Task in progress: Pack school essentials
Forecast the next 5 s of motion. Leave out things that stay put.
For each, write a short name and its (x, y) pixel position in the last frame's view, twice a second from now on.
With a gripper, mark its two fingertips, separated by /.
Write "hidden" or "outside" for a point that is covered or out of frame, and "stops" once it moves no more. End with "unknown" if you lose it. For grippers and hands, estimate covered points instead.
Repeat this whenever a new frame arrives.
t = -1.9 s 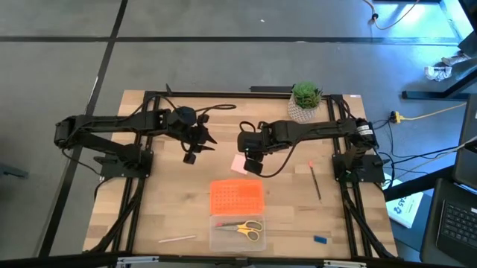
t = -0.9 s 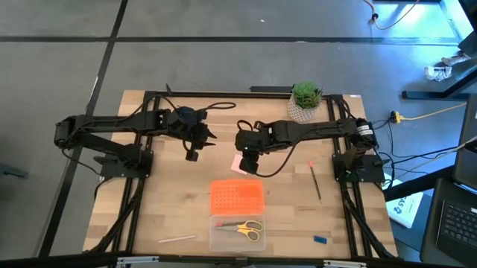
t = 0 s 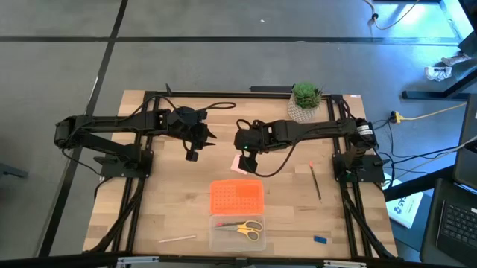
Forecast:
robot's right gripper: (240, 158)/(247, 139) (236, 162)/(241, 144) (237, 166)/(242, 149) (236, 171)/(239, 154) stops

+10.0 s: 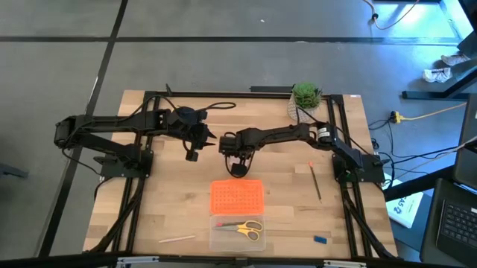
robot's left gripper: (216, 139)/(215, 144) (216, 139)/(215, 144) (216, 139)/(215, 144) (216, 139)/(215, 144) (216, 139)/(215, 144) (216, 139)/(215, 144) (208, 148)/(207, 154) (195, 172)/(192, 178) (190, 190)/(186, 195) (197, 190)/(194, 196) (197, 190)/(194, 196)
robot's right gripper: (238, 166)/(242, 150) (237, 165)/(242, 149) (237, 165)/(241, 149) (238, 166)/(242, 150) (233, 168)/(236, 151) (234, 176)/(236, 158) (238, 189)/(238, 170) (240, 208)/(241, 188) (249, 239)/(250, 217) stops

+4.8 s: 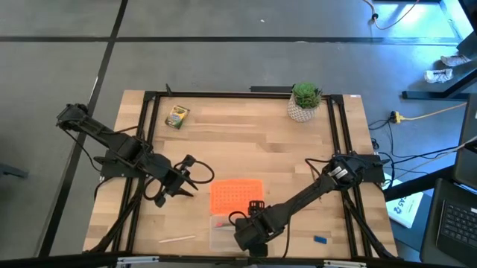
robot's left gripper: (197, 190)/(194, 196) (197, 190)/(194, 196) (197, 190)/(194, 196) (197, 190)/(194, 196) (197, 190)/(194, 196) (197, 190)/(194, 196) (197, 190)/(194, 196) (197, 190)/(194, 196) (203, 177)/(200, 183) (197, 123)/(199, 129) (184, 116)/(187, 120)
robot's right gripper: (252, 240)/(252, 220) (252, 241)/(251, 220) (251, 242)/(251, 221) (251, 242)/(250, 221) (251, 241)/(251, 220) (251, 240)/(253, 218) (252, 243)/(252, 221) (243, 225)/(243, 202) (240, 200)/(237, 177) (243, 166)/(241, 145) (246, 145)/(250, 125)

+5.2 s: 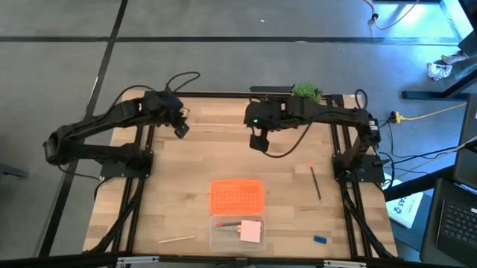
robot's left gripper: (184, 115)/(187, 119) (183, 115)/(186, 118) (183, 112)/(186, 115) (183, 112)/(186, 116) (176, 114)/(180, 116) (171, 114)/(182, 120) (168, 114)/(183, 123) (166, 113)/(180, 122) (169, 117)/(182, 125) stops

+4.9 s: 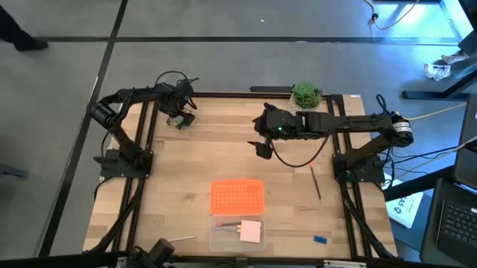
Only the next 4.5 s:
yellow and green crayon box: (178, 118) (179, 118) (180, 118) (184, 121) (190, 126) (200, 136) (209, 161) (215, 183) (218, 201) (223, 214)
robot's left gripper: (171, 114)/(185, 123) (173, 114)/(186, 122) (175, 114)/(186, 122) (182, 119)/(191, 126) (187, 122)/(195, 130) (194, 133)/(200, 144) (206, 157)/(209, 171) (213, 178)/(213, 193) (218, 195)/(216, 211) (222, 207)/(219, 223)
robot's right gripper: (248, 142)/(253, 122) (248, 142)/(253, 122) (248, 142)/(253, 122) (248, 142)/(253, 122) (248, 142)/(253, 122) (248, 142)/(253, 121) (247, 143)/(252, 123) (256, 183)/(249, 162) (260, 195)/(252, 172) (261, 195)/(253, 172)

